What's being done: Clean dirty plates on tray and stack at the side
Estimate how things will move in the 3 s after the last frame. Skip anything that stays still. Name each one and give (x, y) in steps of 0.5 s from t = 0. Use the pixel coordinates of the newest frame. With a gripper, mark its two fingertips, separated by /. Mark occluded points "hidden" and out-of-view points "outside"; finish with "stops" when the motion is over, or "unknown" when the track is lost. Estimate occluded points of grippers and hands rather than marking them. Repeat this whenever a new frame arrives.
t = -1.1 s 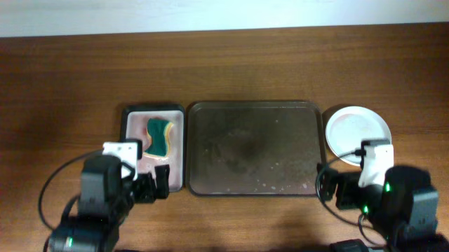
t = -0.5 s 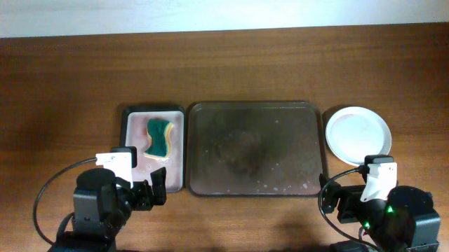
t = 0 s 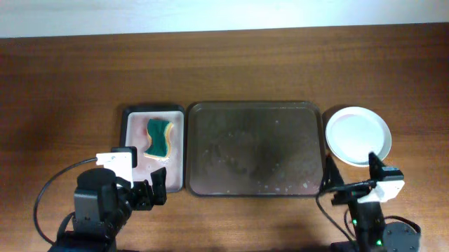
robot's left gripper: (126, 170)/(165, 169) (126, 170)/(165, 170) (126, 170)/(165, 169) (122, 169)/(161, 169) (127, 158)/(165, 163) stops
robot's right gripper: (329, 155)/(369, 153) (308, 156)/(345, 149) stops

